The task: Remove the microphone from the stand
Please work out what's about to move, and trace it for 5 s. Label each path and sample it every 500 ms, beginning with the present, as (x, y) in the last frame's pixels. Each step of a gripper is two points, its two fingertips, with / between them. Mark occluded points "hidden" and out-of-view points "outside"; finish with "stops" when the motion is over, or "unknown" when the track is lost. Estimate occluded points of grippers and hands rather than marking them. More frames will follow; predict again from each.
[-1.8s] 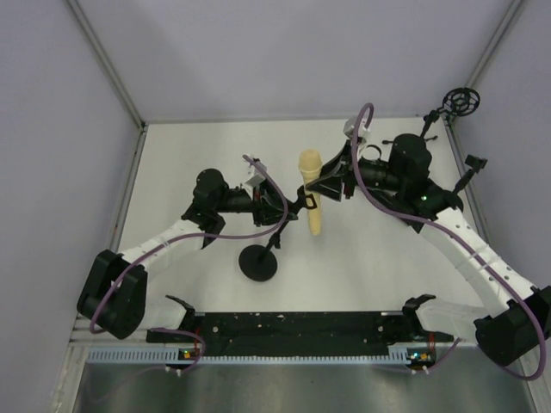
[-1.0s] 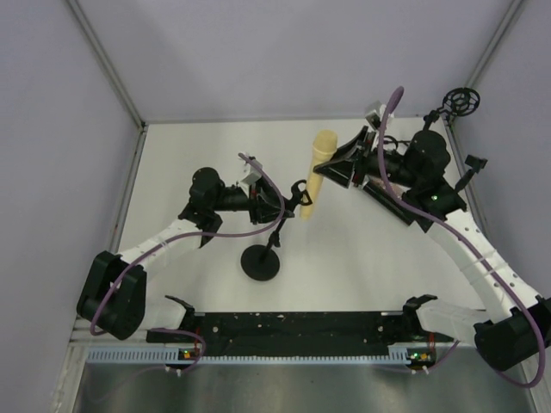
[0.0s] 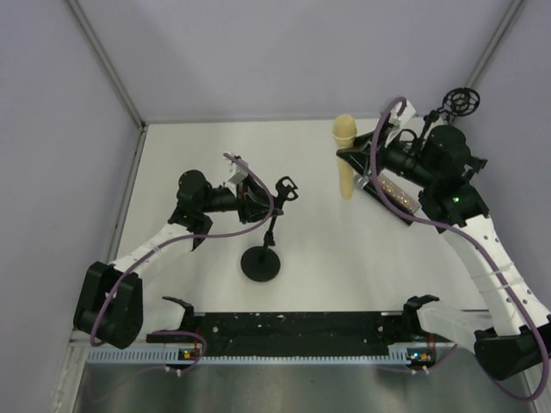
cream yellow microphone: (345, 155) (360, 183) (369, 211) (376, 223) (378, 223) (379, 222) (381, 222) (380, 223) (377, 229) (376, 232) (379, 226)
black round-base microphone stand: (268, 237) (266, 227) (263, 221) (261, 220) (261, 220) (261, 220) (261, 220) (260, 218) (257, 213) stops
robot's left gripper: (283, 203)/(283, 210) (270, 193)/(272, 199) (263, 188)/(266, 193) (261, 186)/(263, 192) (260, 186)/(263, 192) (260, 187)/(263, 193) (259, 187)/(262, 192) (258, 186)/(261, 191) (253, 181)/(256, 187) stops
robot's right gripper: (339, 149)/(346, 141) (350, 178)/(357, 170) (358, 204)/(365, 196) (363, 216)/(369, 208) (363, 213)/(369, 206) (361, 217)/(367, 209) (364, 214)/(372, 204) (360, 206)/(377, 188) (325, 211)/(335, 190) (342, 236)/(352, 217) (343, 224)/(355, 204)

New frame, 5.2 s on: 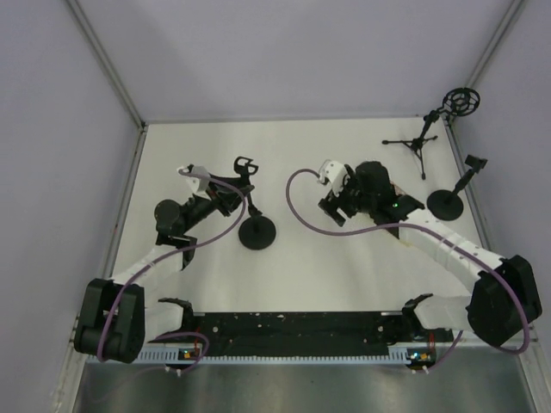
black round-base microphone stand: (253, 210) (250, 208) (250, 208) (250, 208) (249, 208) (248, 207) (247, 204) stops
robot's left gripper: (248, 179)/(252, 184) (245, 177)/(252, 185) (239, 173)/(256, 195) (238, 170)/(255, 192) (242, 170)/(253, 185) (245, 174)/(251, 181) (245, 173)/(250, 180) stops
robot's right gripper: (326, 212)/(340, 190) (276, 203)/(282, 194) (262, 209)/(265, 208) (258, 213)/(262, 215) (253, 213)/(255, 215) (252, 212)/(253, 213) (251, 209)/(253, 208) (255, 204)/(257, 203) (256, 202)/(264, 194) (261, 202)/(267, 195) (255, 197)/(259, 191)

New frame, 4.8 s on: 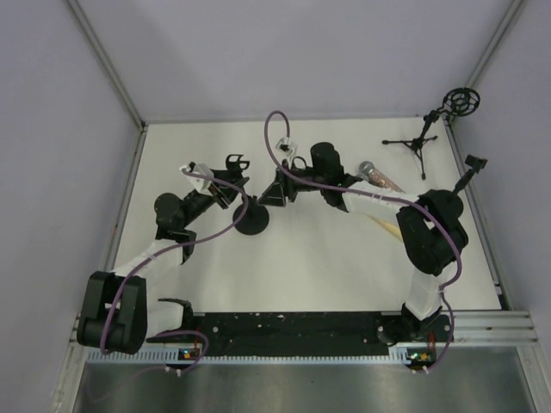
black round-base microphone stand: (247, 200) (247, 200) (247, 200) (247, 199) (248, 199) (252, 201) (251, 204) (252, 210) stops
robot's left gripper: (243, 171)/(249, 176) (243, 171)/(249, 176) (243, 171)/(249, 176) (243, 169)/(248, 175) (245, 169)/(250, 174) (248, 171)/(253, 177) (248, 175)/(253, 181) (248, 180)/(257, 192) (242, 181)/(257, 204) (227, 187)/(240, 212) (212, 190)/(228, 214)
robot's right gripper: (257, 203)/(261, 197) (253, 199)/(257, 194) (253, 201)/(254, 199) (254, 198)/(255, 196) (258, 198)/(258, 195) (261, 202)/(262, 199) (270, 219)/(271, 194) (272, 202)/(282, 170) (263, 214)/(273, 187) (241, 189)/(251, 167) (239, 194)/(242, 187)

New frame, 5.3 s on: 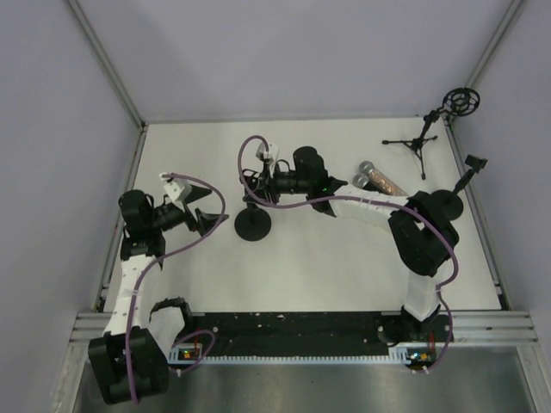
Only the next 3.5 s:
black round-base microphone stand: (252, 211) (253, 213) (253, 213) (259, 203) (290, 162) (328, 137) (342, 128) (342, 128)
robot's left gripper: (212, 191)/(228, 214) (212, 195)/(229, 217) (212, 194)/(228, 217) (212, 195)/(228, 218) (210, 195)/(226, 216) (203, 195)/(220, 214) (202, 195)/(219, 214) (188, 177)/(210, 194)
robot's right gripper: (244, 198)/(246, 192) (242, 206)/(246, 196) (244, 211)/(254, 194) (249, 204)/(254, 199) (286, 150)/(291, 147) (328, 126)/(333, 125) (328, 120)/(352, 115) (342, 135)/(369, 125)

